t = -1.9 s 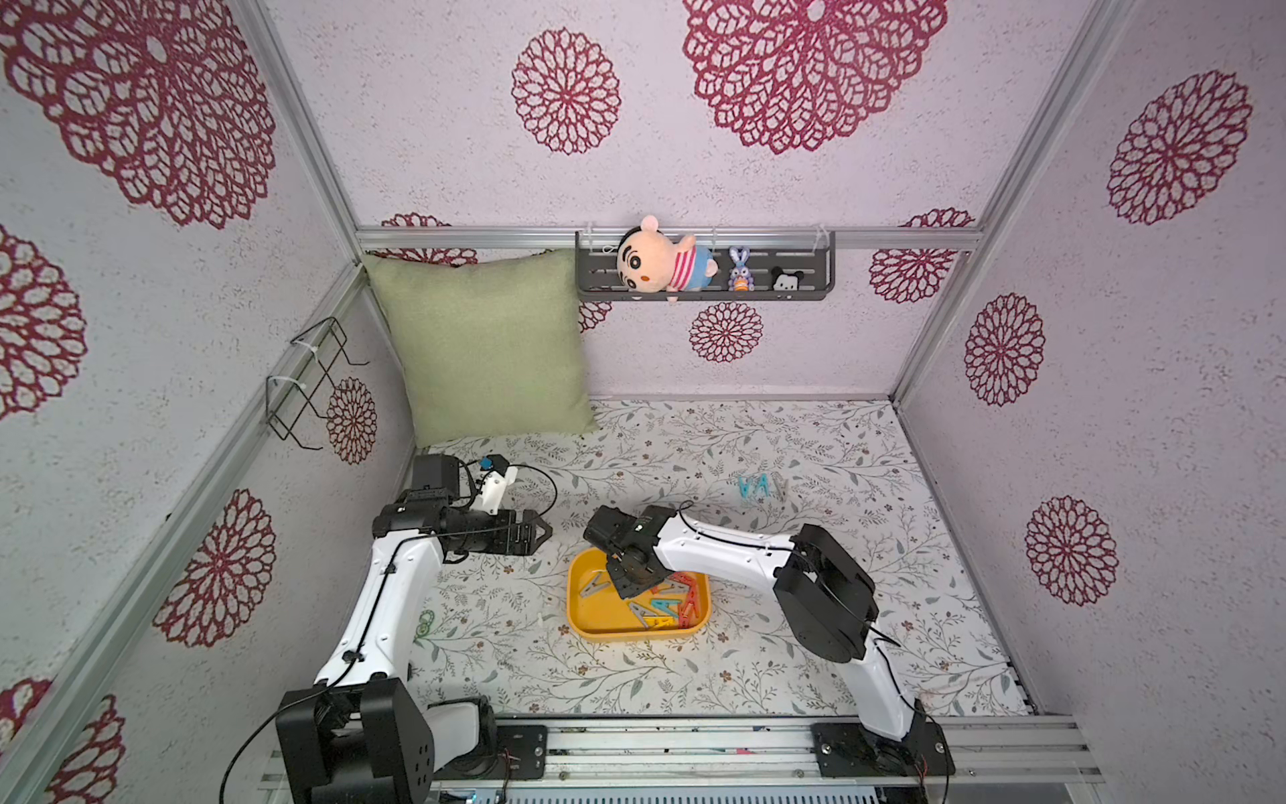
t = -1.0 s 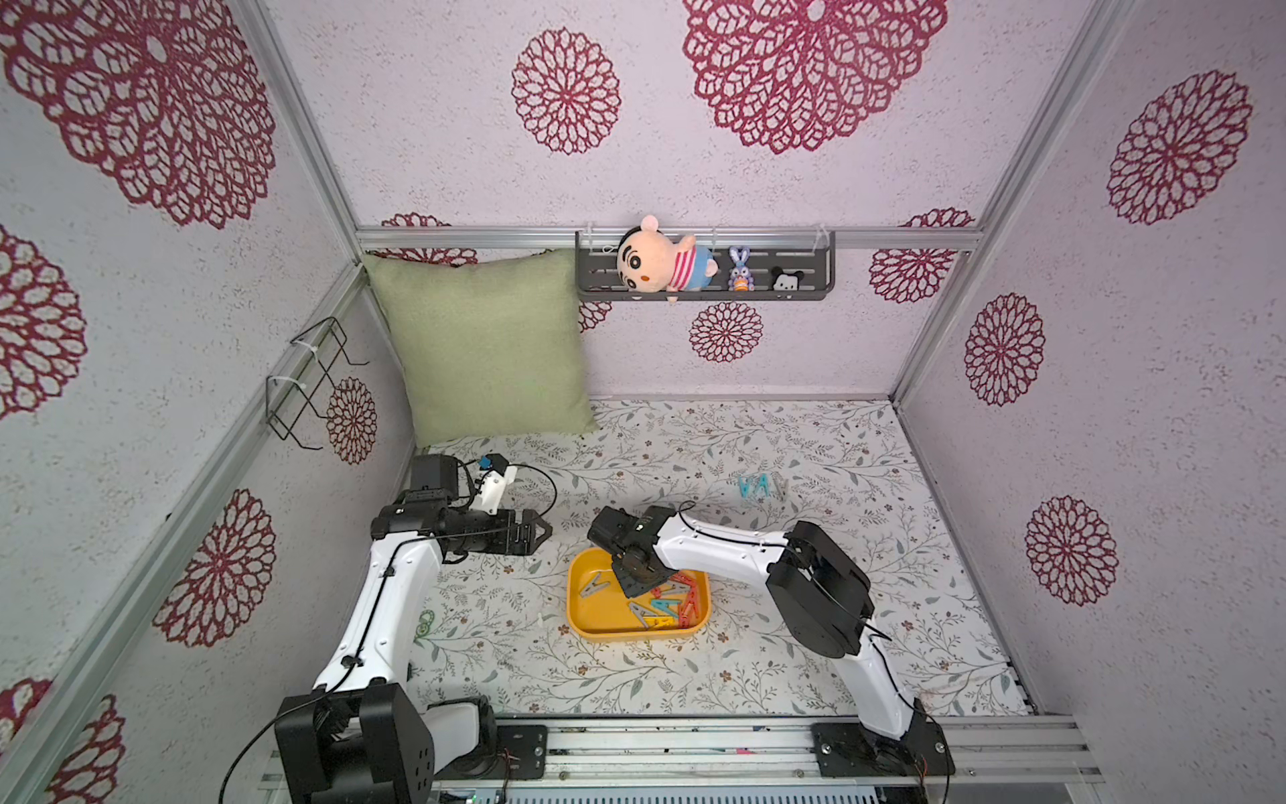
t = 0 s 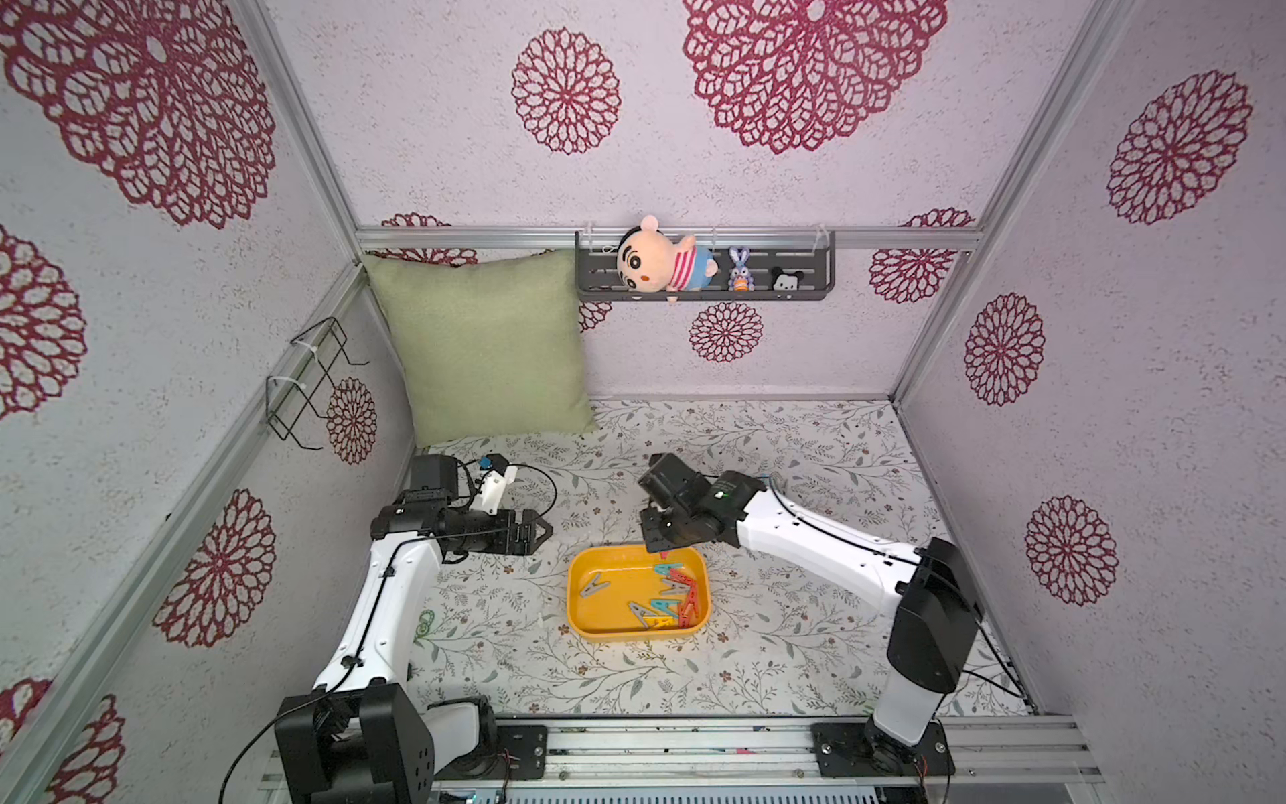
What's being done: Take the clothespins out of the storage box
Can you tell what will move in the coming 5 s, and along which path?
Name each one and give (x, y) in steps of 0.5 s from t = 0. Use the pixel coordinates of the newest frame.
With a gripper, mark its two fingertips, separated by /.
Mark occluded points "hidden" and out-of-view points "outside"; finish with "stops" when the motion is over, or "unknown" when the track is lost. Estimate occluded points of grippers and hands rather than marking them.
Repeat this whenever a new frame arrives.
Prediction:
red clothespin: (663, 553) (790, 503) (820, 484) (814, 490) (808, 496) (806, 491) (804, 490) (802, 490) hidden hidden (802, 490)
robot's right gripper: (655, 532)/(657, 532) (789, 489)/(791, 490) (816, 475)/(818, 475) (807, 482)/(808, 482) (802, 489)/(803, 489) (800, 482)/(801, 482) (793, 484)/(801, 484) (793, 459)/(804, 459) (775, 428)/(789, 428) (668, 521)/(680, 516) (656, 596)/(665, 590)

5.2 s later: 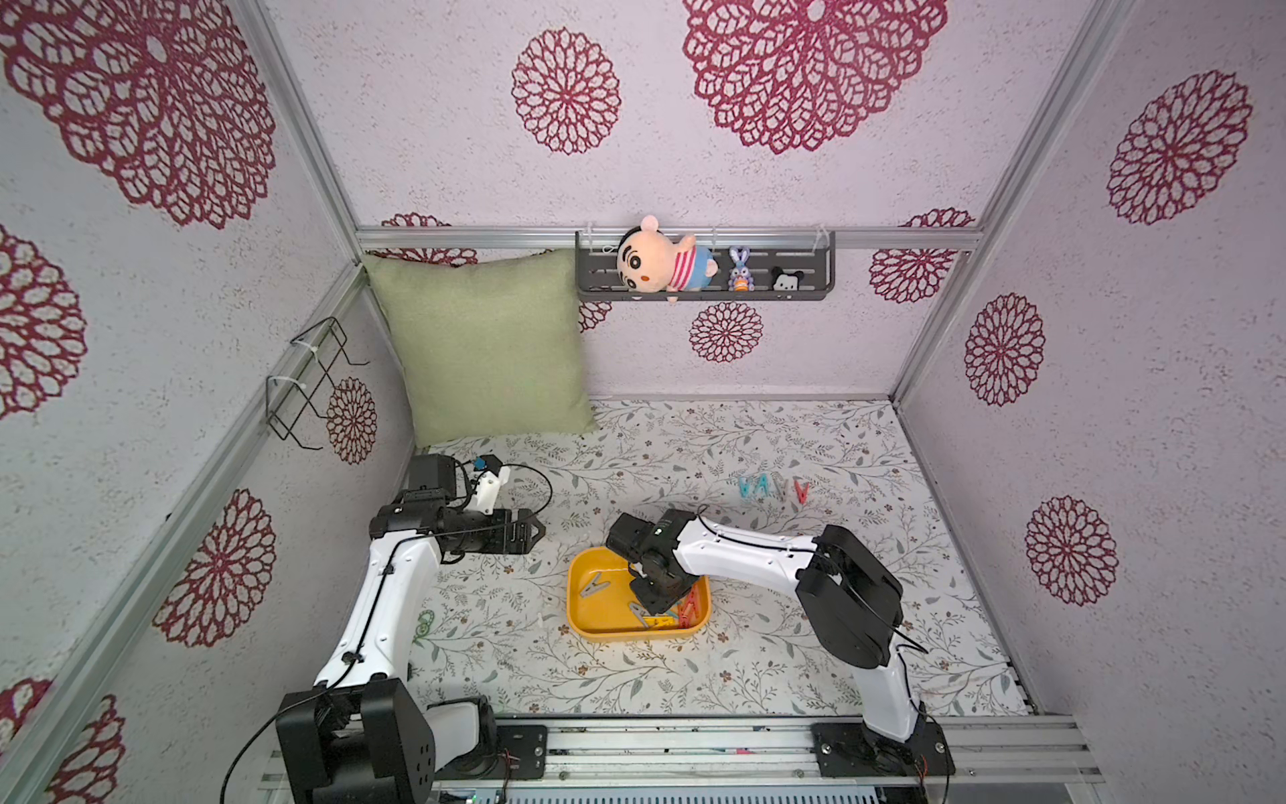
robot's right gripper: (658, 603)/(667, 596) (657, 596)/(664, 587) (661, 591)/(667, 582) (662, 588)/(668, 580) (663, 593)/(670, 583) (664, 593)/(671, 583) (668, 597)/(673, 590) (648, 576)/(649, 575) (632, 553)/(632, 553) (661, 520)/(661, 520) (750, 500)/(751, 500)

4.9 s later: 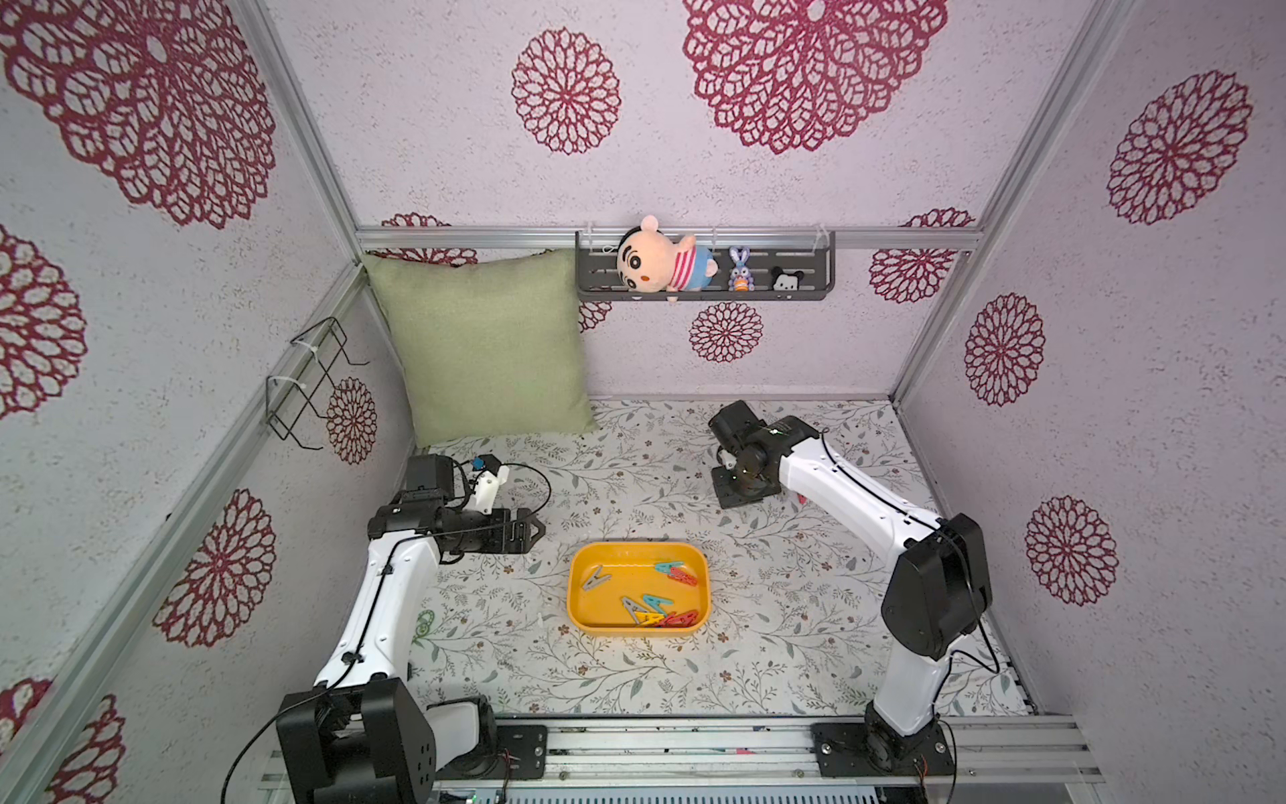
robot's right gripper: (734, 496)/(735, 496) (756, 510)/(757, 510) (743, 513)/(743, 513) (739, 503)/(740, 503) (738, 504)/(739, 504) (735, 502)/(743, 501) (714, 479)/(724, 478) (659, 562)/(668, 557) (657, 588)/(666, 582) (607, 580)/(617, 574) (605, 586)/(617, 589)

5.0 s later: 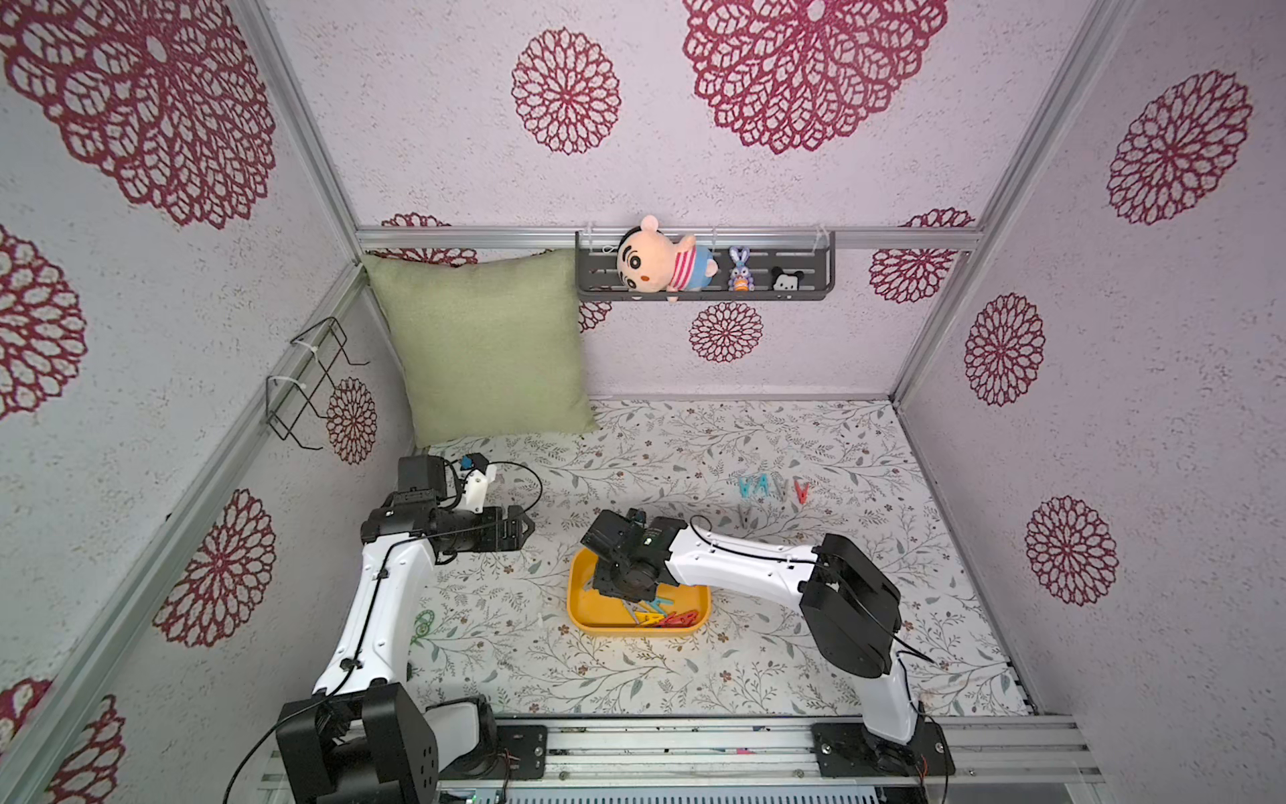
robot's right gripper: (605, 586)/(617, 589) (598, 580)/(606, 586) (606, 578)/(613, 585) (603, 574)/(610, 582) (602, 569)/(608, 577) (602, 567)/(608, 575) (600, 570)/(606, 577) (602, 573)/(604, 576) (604, 578)/(605, 579) (605, 573)/(606, 573) (629, 564)/(630, 564)

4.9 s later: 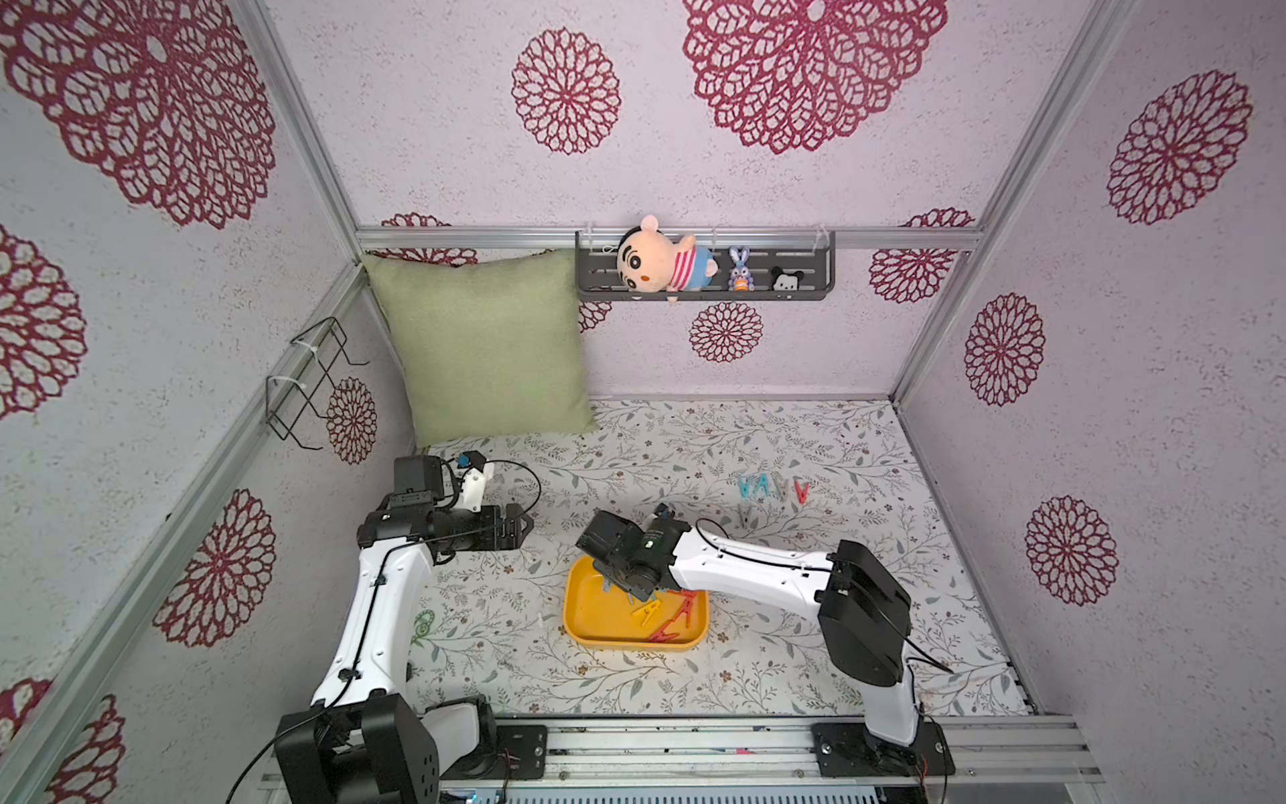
grey clothespin: (607, 583) hidden hidden (764, 519) (762, 515) (762, 516) (762, 517) hidden (762, 517) stops
robot's right gripper: (618, 567)/(619, 568) (723, 519)/(724, 520) (785, 513)/(786, 513) (771, 513)/(772, 513) (769, 507)/(770, 508) (768, 506)/(770, 506) (765, 507)/(773, 508) (745, 480)/(756, 481) (623, 570)/(634, 566) (618, 604)/(629, 600) (622, 606)/(632, 602)

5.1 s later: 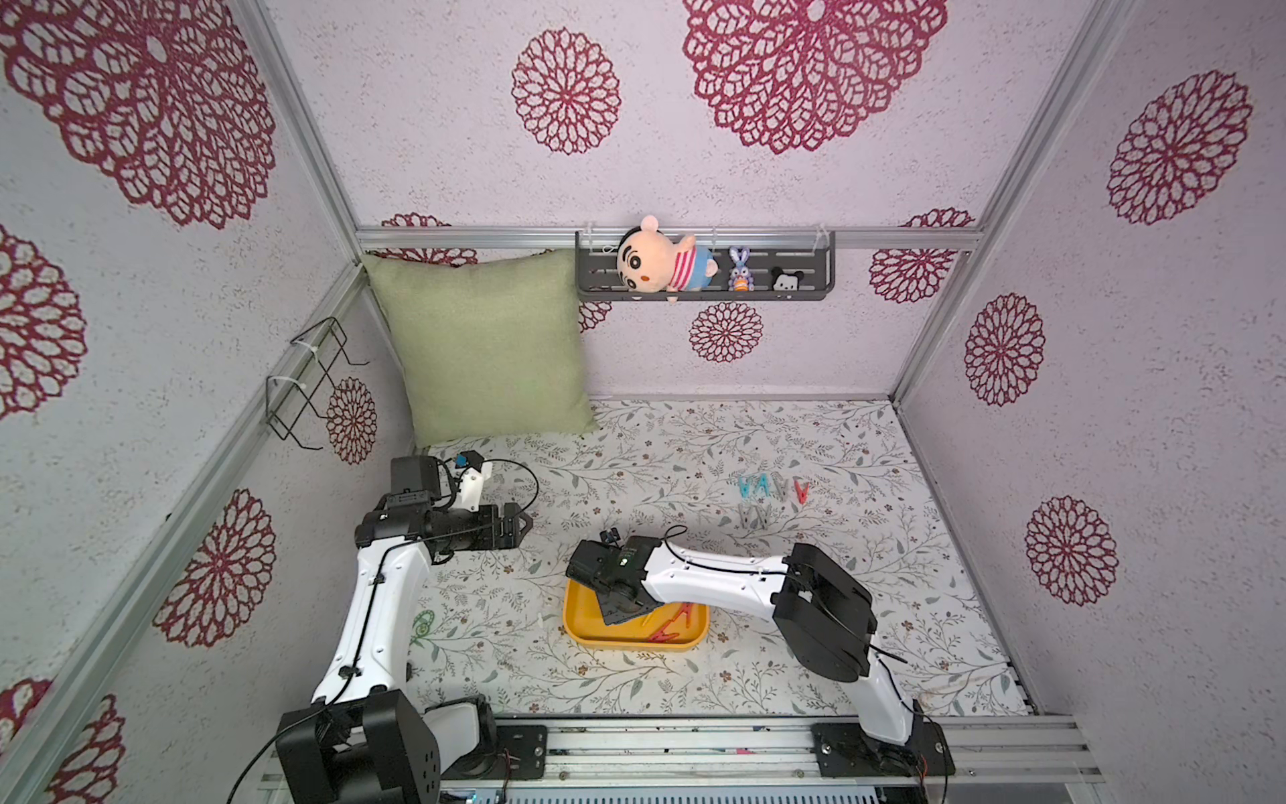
robot's right gripper: (623, 604)/(633, 601) (624, 603)/(634, 600) (628, 599)/(628, 599) (619, 584)/(620, 584) (695, 530)/(695, 530) (782, 538)/(782, 538) (783, 539)/(784, 539) (778, 526)/(779, 527) (776, 526)/(783, 528) (777, 508)/(790, 511) (727, 495)/(741, 496)

